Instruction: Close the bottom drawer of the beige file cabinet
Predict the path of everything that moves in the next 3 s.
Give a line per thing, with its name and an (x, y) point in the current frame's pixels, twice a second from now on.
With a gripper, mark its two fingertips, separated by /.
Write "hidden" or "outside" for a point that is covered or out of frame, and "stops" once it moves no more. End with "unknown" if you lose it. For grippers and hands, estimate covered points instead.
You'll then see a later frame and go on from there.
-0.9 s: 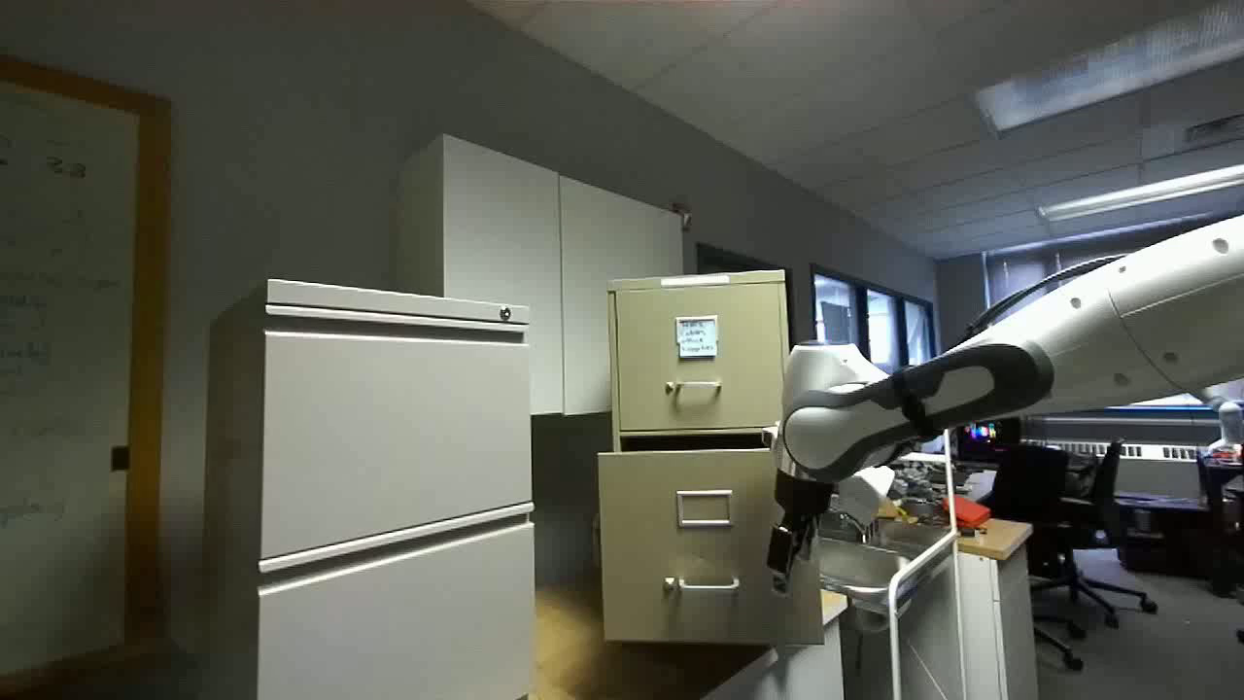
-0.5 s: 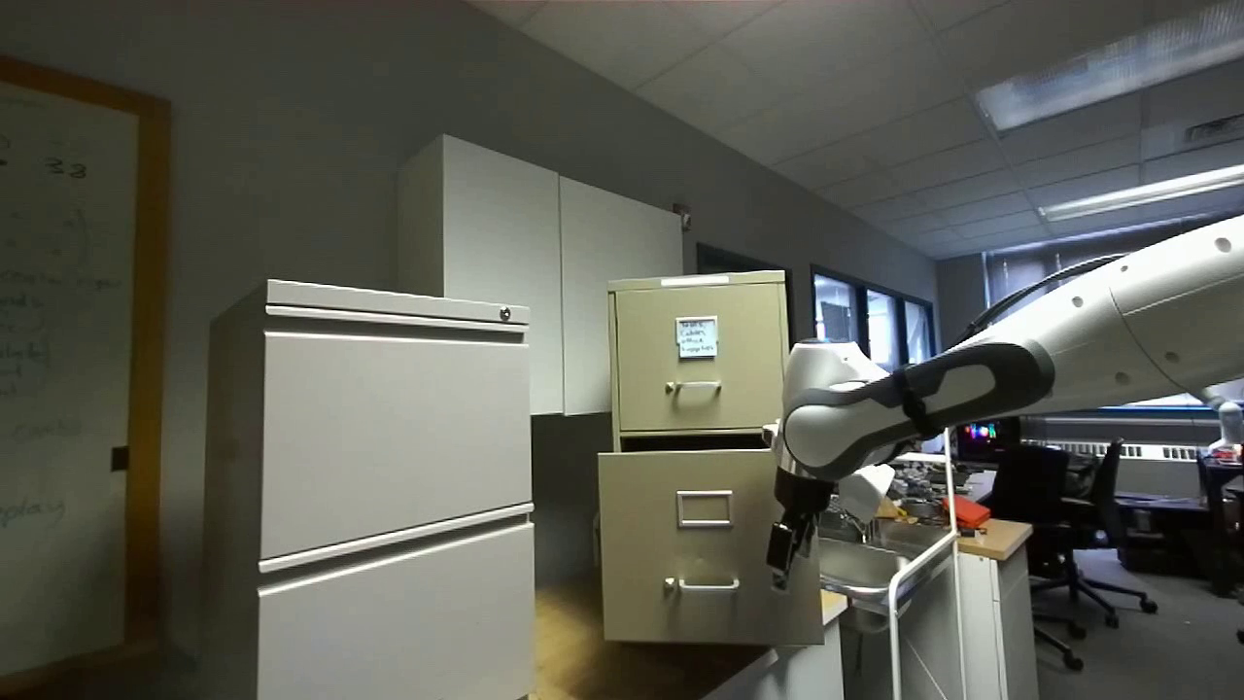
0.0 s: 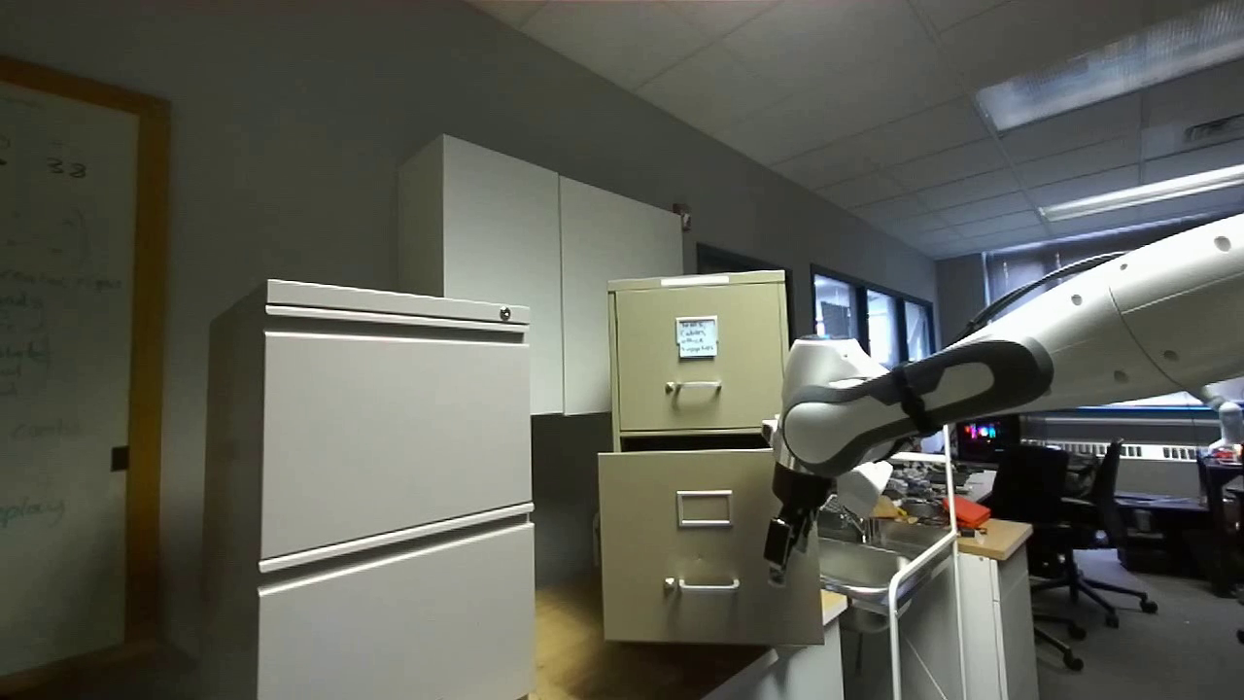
beige file cabinet drawer: (709, 546) (709, 546) (709, 542) (707, 525) (707, 512) stops
gripper: (798, 550)/(777, 579) (772, 525)/(763, 539) (738, 513)/(737, 514) (737, 497)/(737, 498) (751, 469)/(751, 469) (759, 456)/(758, 457) (759, 456)/(759, 457)

